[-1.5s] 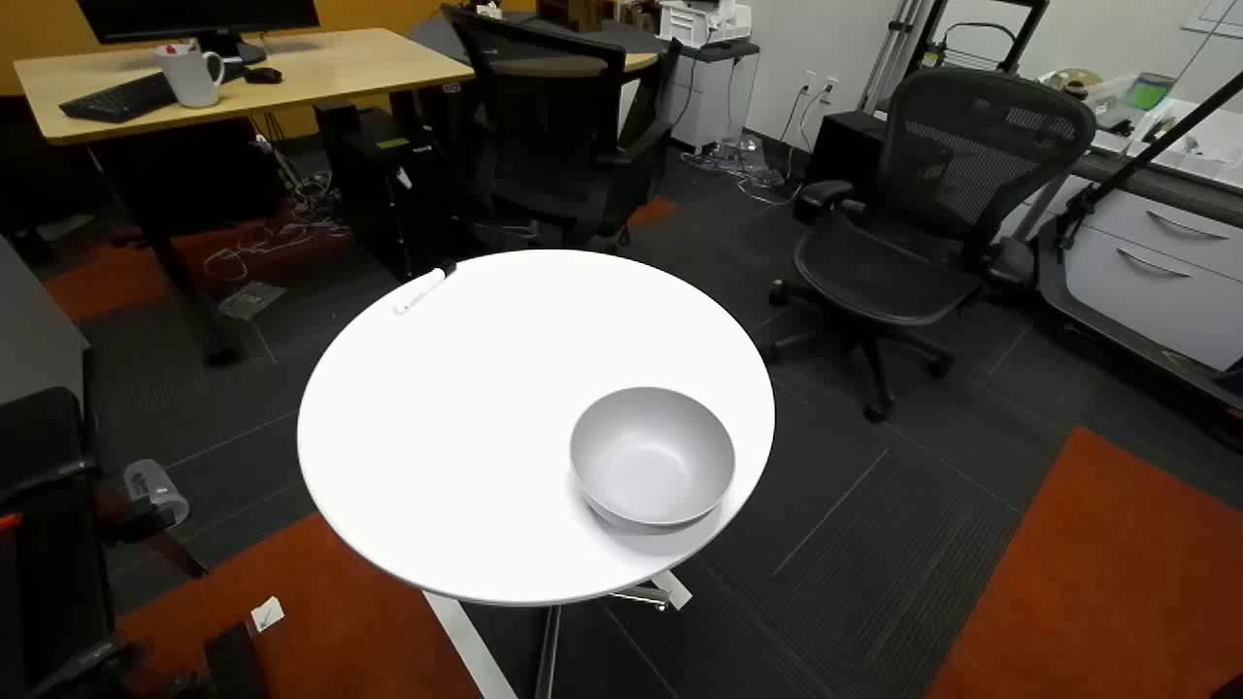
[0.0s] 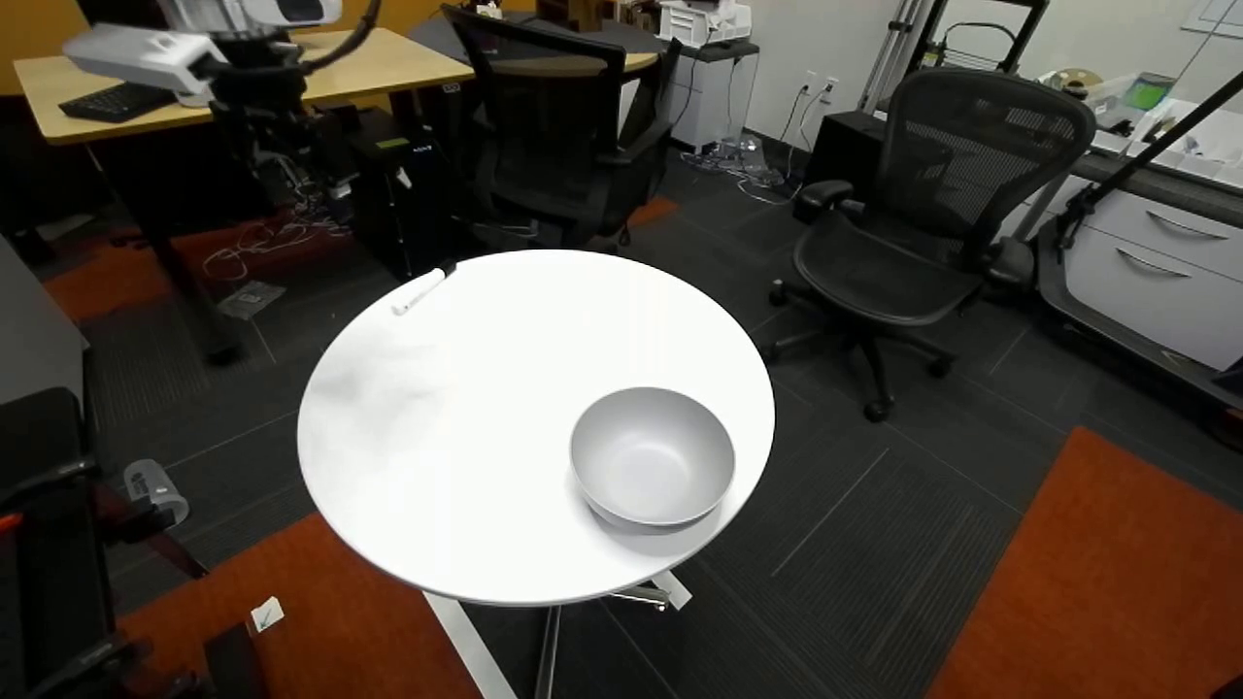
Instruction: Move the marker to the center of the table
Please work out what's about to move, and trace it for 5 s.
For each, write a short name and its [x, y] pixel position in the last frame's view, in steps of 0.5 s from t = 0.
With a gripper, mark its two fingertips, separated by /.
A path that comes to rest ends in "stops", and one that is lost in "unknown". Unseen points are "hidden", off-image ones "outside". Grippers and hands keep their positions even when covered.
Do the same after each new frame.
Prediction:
white marker with black cap: [423, 289] [423, 289] [423, 289] [423, 289] [423, 289] [423, 289] [423, 289] [423, 289] [441, 280] [460, 269] [479, 265]
gripper: [345, 215]/[287, 200] [403, 223]/[343, 213] [404, 223]/[344, 213] [433, 240]/[374, 234] [446, 252]/[389, 247] [445, 267]/[391, 262] [447, 273]/[394, 267] [447, 279]/[403, 274] [437, 284]/[424, 282] [443, 276]/[431, 275] [489, 261]/[478, 260]

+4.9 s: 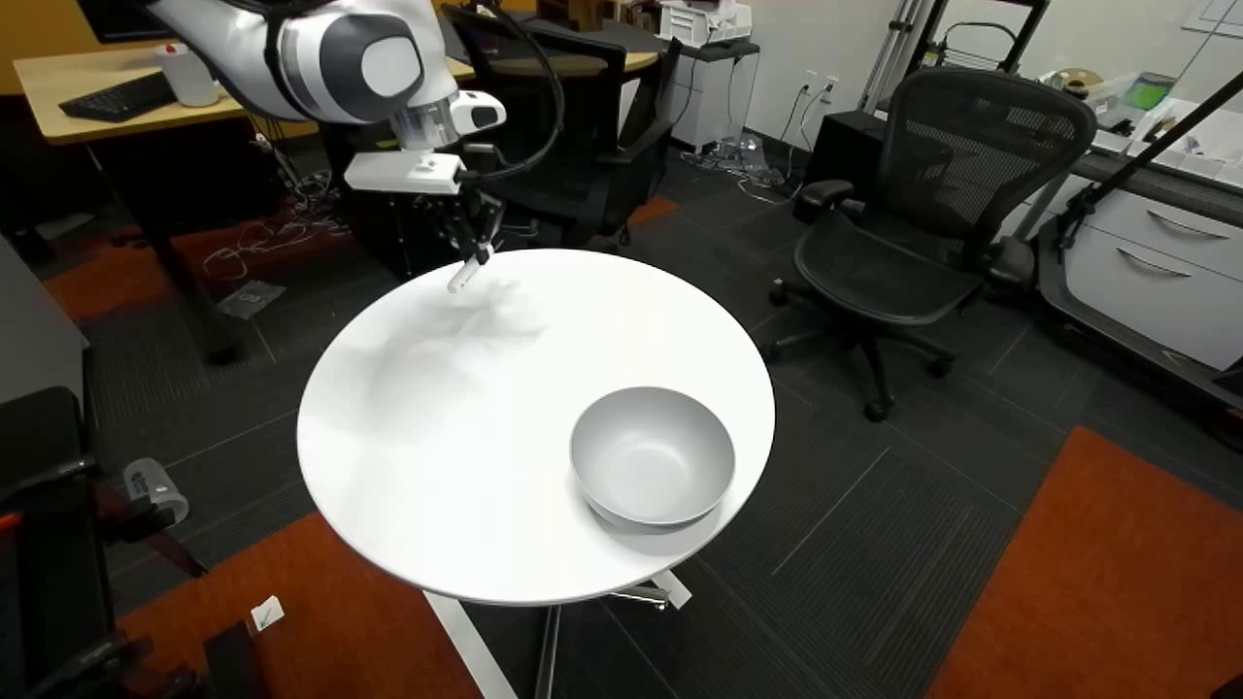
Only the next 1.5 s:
white marker with black cap: [476, 260] [501, 295] [506, 329] [513, 359]
gripper: [483, 260]/[472, 259] [513, 293]/[501, 292] [512, 322]/[501, 320] [519, 328]/[483, 320]

